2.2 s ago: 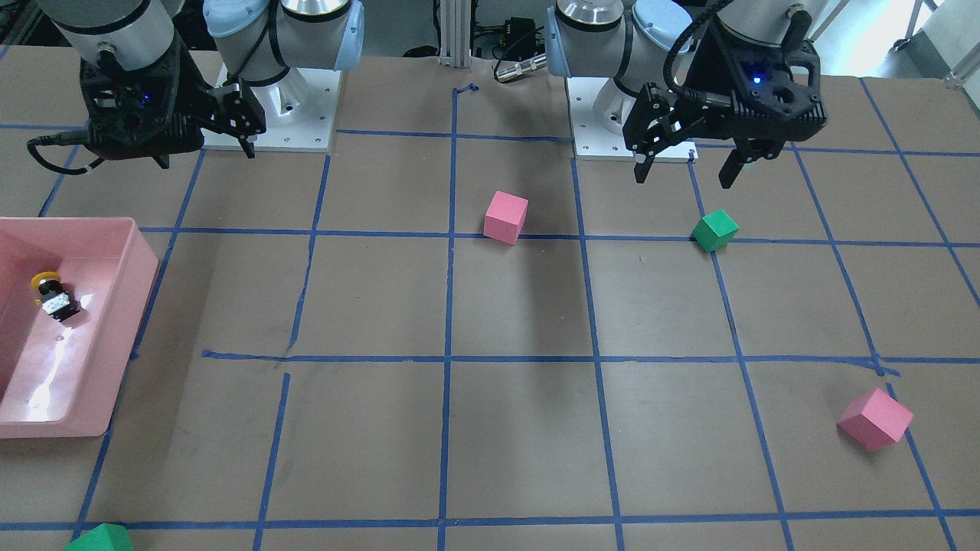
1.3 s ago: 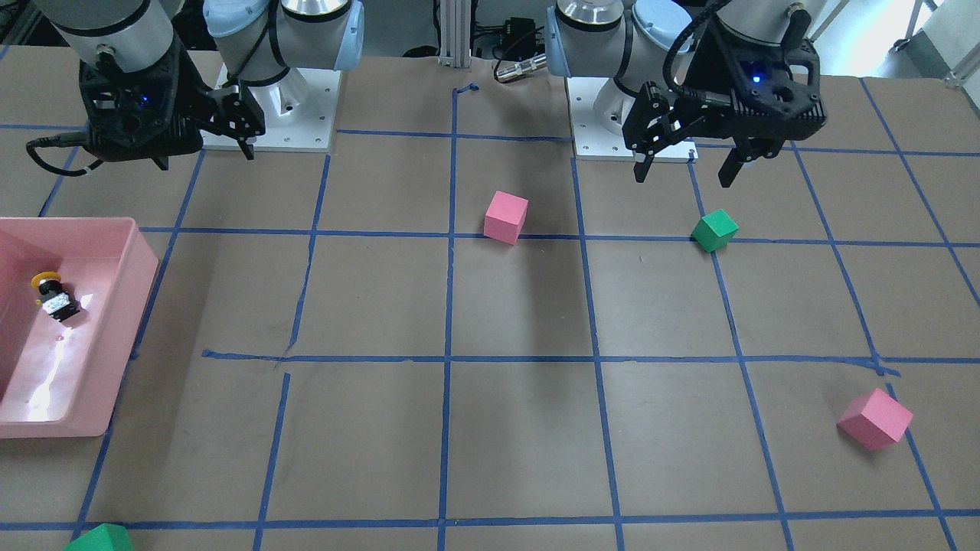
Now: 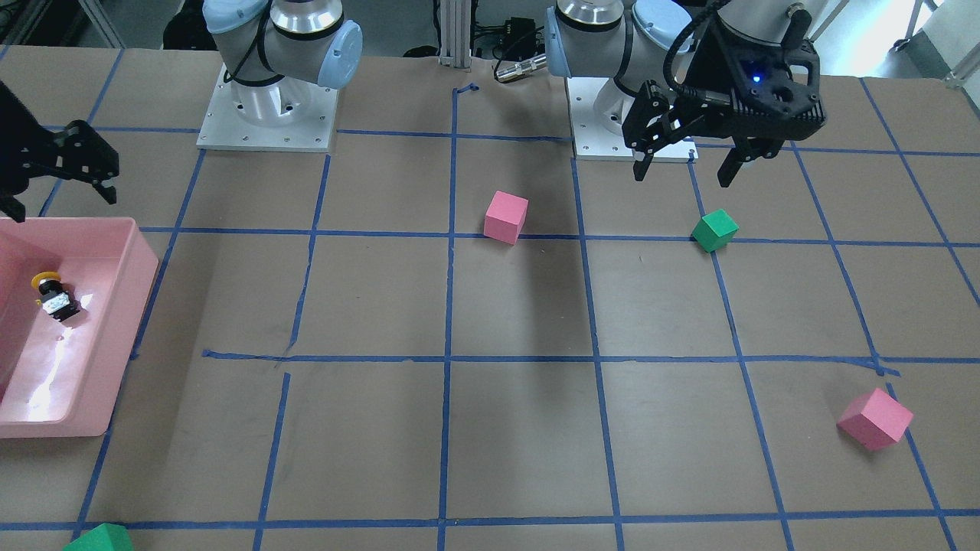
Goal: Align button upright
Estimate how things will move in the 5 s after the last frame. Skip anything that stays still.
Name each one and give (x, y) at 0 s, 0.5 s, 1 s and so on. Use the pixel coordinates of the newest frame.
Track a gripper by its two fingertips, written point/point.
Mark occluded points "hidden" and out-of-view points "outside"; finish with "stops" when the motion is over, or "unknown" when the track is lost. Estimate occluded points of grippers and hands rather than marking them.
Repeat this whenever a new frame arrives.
robot's right gripper: (108, 198)/(23, 215) (29, 231)/outside (37, 260)/outside (50, 286)/outside (69, 292)/(9, 327) (77, 294)/(19, 329) (81, 294)/(31, 324) (63, 301)/(41, 313) (36, 299)/(12, 310) outside outside

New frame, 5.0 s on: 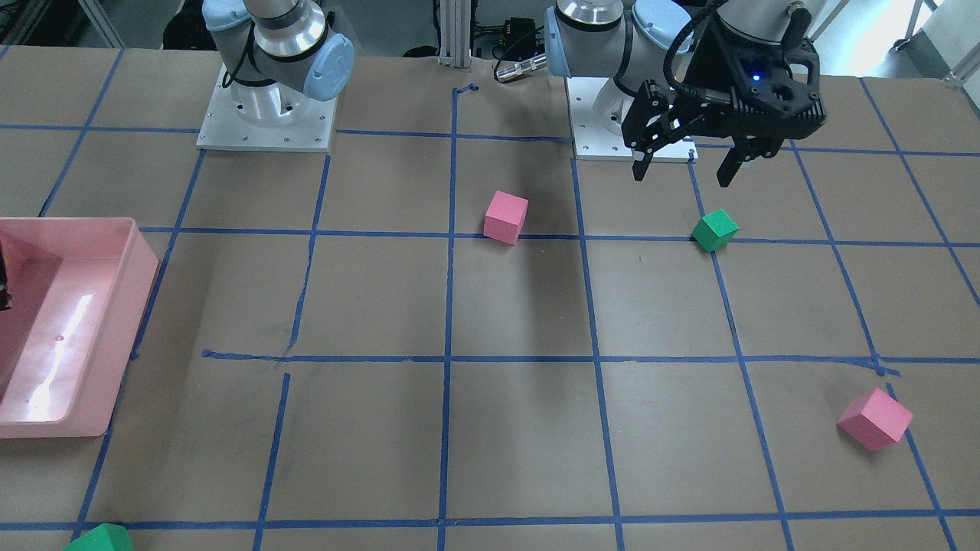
yellow-capped push button: hidden hidden (254, 342) (338, 367) (415, 389) hidden hidden hidden hidden hidden hidden
robot's right gripper: (0, 299)/outside (124, 335)/(95, 341) (264, 369)/(236, 374) (364, 388)/(339, 392) (424, 414)/(400, 417) (456, 430)/(432, 433) (473, 430)/(450, 433) (478, 426)/(455, 430) (477, 426)/(454, 430) (483, 423)/(447, 429) (459, 383)/(395, 396)

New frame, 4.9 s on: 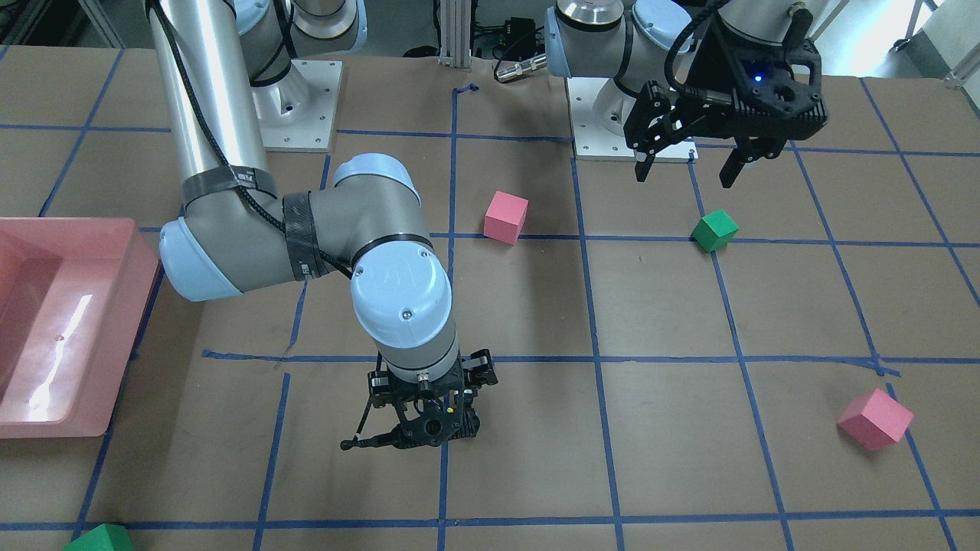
robot's left gripper: (720, 177)/(642, 173) (717, 177)/(639, 173) (704, 178)/(627, 176) (643, 194)/(566, 193) (593, 255)/(522, 252) (552, 309)/(489, 308) (512, 331)/(454, 333) (502, 342)/(449, 345) (498, 351)/(448, 357) (491, 369)/(441, 374) (485, 382)/(437, 387)
robot's right gripper: (473, 390)/(409, 402) (390, 370)/(321, 384) (239, 341)/(158, 355) (120, 275)/(27, 289) (111, 216)/(17, 224) (143, 205)/(51, 207) (173, 203)/(82, 205) (197, 201)/(108, 199) (225, 200)/(139, 201) stops

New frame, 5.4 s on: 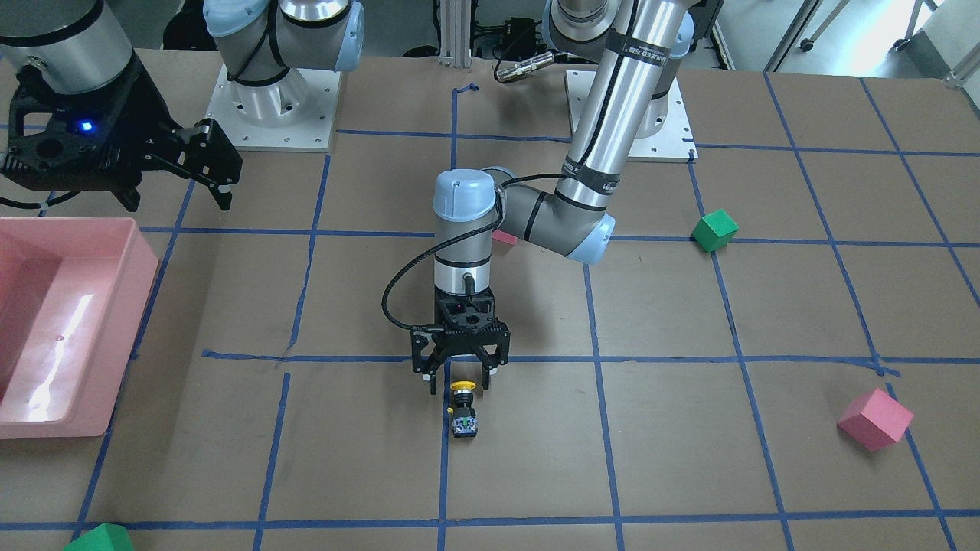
yellow-capped push button: (462, 409) (462, 409) (462, 409) (461, 409) (458, 409) (460, 395) (472, 373) (488, 349) (499, 327) (490, 315) (481, 302)
robot's left gripper: (485, 385)/(437, 390) (482, 387)/(440, 392) (481, 388)/(442, 392) (473, 390)/(449, 393) (472, 390)/(447, 393) (473, 379)/(447, 382) (489, 352)/(463, 355) (508, 324)/(483, 329) (512, 297)/(489, 303) (501, 286)/(480, 294) (484, 280)/(466, 292)

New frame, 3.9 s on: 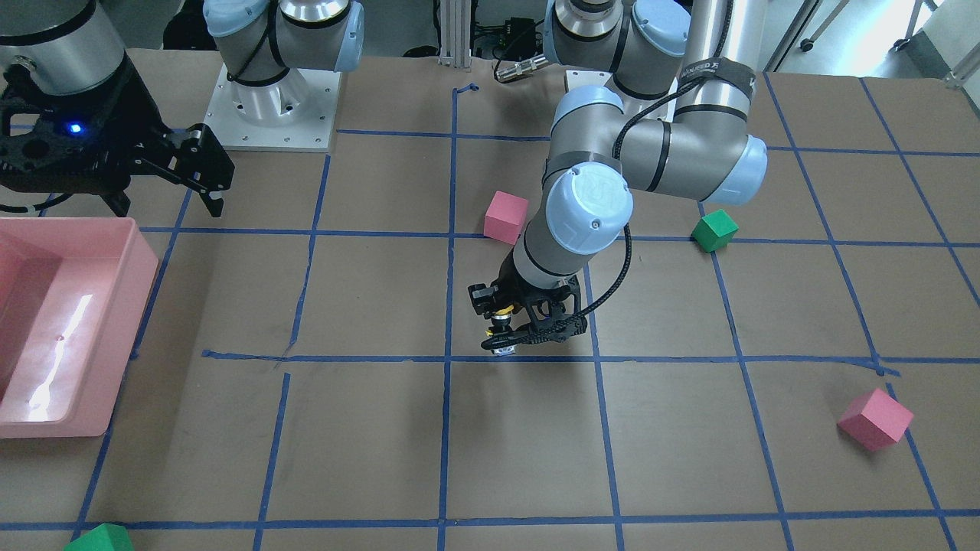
yellow-capped push button: (501, 329) (492, 317) (482, 305) (480, 298) stops
robot's left gripper: (512, 302)/(489, 307) (504, 286)/(482, 294) (485, 281)/(467, 293) (494, 281)/(478, 295) (493, 279)/(479, 296) (491, 271)/(479, 288) (490, 269)/(477, 286) (485, 267)/(472, 284) (486, 269)/(473, 285) (489, 268)/(472, 291) (501, 267)/(471, 302)

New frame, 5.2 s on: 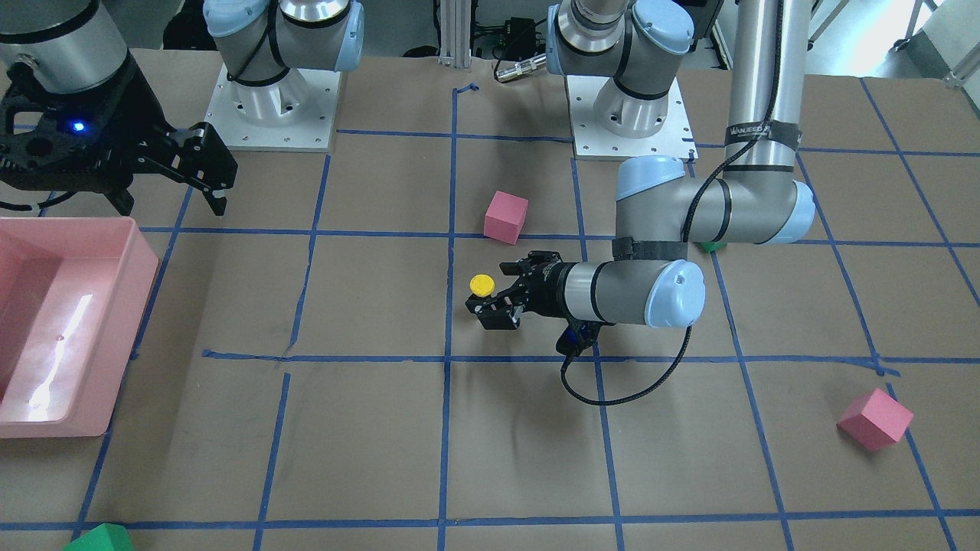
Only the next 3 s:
robot's left gripper: (509, 274)/(477, 309) (568, 284)/(529, 312) (651, 263)/(599, 277) (715, 212)/(647, 215) (732, 189)/(655, 189) (733, 196)/(650, 194) (728, 200)/(647, 196)

